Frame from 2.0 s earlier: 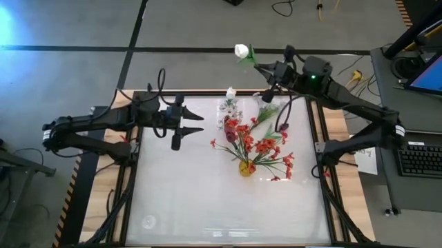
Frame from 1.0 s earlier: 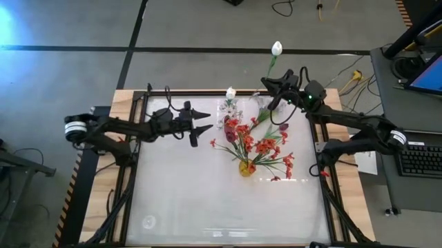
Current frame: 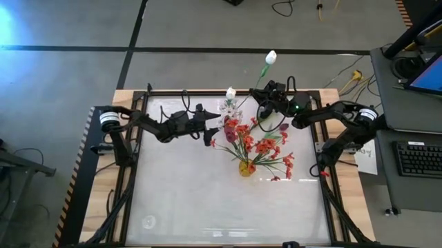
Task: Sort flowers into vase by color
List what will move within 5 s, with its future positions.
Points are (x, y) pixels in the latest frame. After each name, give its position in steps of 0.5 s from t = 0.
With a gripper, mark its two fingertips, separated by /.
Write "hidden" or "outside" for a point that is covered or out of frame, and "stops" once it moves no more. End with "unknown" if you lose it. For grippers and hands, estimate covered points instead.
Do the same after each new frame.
white tulip: (260, 76) (259, 77) (258, 77) (256, 79) (252, 85) (248, 90) (247, 91) (242, 93) (237, 95) stops
robot's left gripper: (221, 116)/(224, 126) (225, 117)/(228, 127) (227, 118)/(230, 127) stops
robot's right gripper: (249, 90)/(249, 90) (249, 90)/(249, 90) (247, 91)/(247, 91) (246, 91)/(246, 91) (243, 96)/(243, 96) (242, 98)/(242, 98) (240, 102)/(240, 102) (234, 104)/(234, 103) stops

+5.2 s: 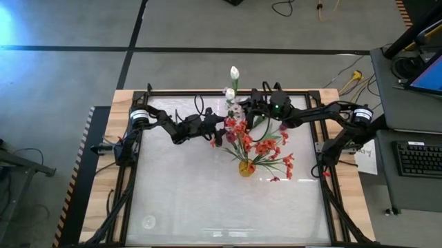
white tulip: (235, 94) (233, 96) (233, 98) (232, 100) (232, 101) stops

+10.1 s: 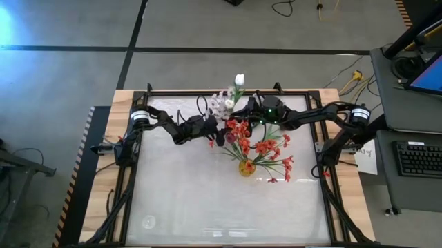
robot's right gripper: (230, 118)/(231, 114) (231, 116)/(232, 113) (232, 116)/(232, 115) (233, 117)/(234, 113) (235, 116)/(236, 112) (234, 109)/(235, 106) (231, 110)/(231, 110) (232, 108)/(233, 106) (231, 103)/(234, 97) (230, 102)/(230, 102) (229, 111)/(229, 111)

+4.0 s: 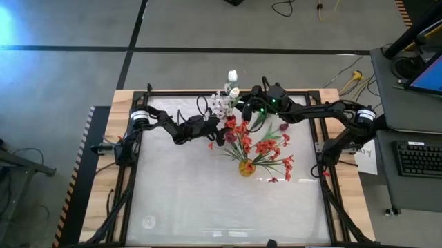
white tulip: (232, 96) (231, 100) (229, 104) (228, 106) (231, 100) stops
robot's left gripper: (229, 118)/(233, 126) (229, 118)/(233, 126) (229, 118)/(232, 126) (229, 118)/(232, 126) (229, 119)/(232, 126) (229, 118)/(233, 126) (228, 119)/(233, 129) (220, 120)/(225, 130) (215, 122)/(220, 132) stops
robot's right gripper: (231, 103)/(234, 97) (230, 102)/(230, 102) (229, 111)/(229, 111) (229, 113)/(229, 112) (232, 117)/(234, 111) (241, 116)/(243, 109) (249, 115)/(253, 109) (265, 120)/(271, 118) (269, 132)/(270, 126) (269, 138)/(269, 131) (270, 137)/(270, 135)

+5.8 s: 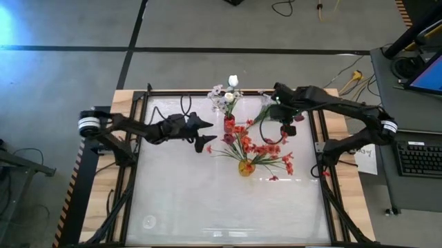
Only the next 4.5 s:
dark red tulip: (278, 120) (277, 111) (275, 100) (263, 97) (250, 99) (243, 100) (239, 101) (235, 107) (231, 117) (227, 124)
robot's left gripper: (214, 126)/(217, 136) (209, 129)/(210, 142) (213, 131)/(213, 149) (209, 123)/(208, 142) (225, 128)/(225, 146) (220, 120)/(222, 137) (224, 131)/(224, 133) (222, 136)/(222, 136) (214, 141)/(214, 141) (202, 142)/(202, 142)
robot's right gripper: (278, 120)/(278, 120) (286, 109)/(286, 109) (283, 94)/(283, 94) (265, 94)/(265, 94) (246, 97)/(246, 97) (244, 99)/(244, 99) (238, 104)/(237, 104) (238, 109)/(235, 107) (241, 126)/(241, 123) (253, 108)/(261, 96)

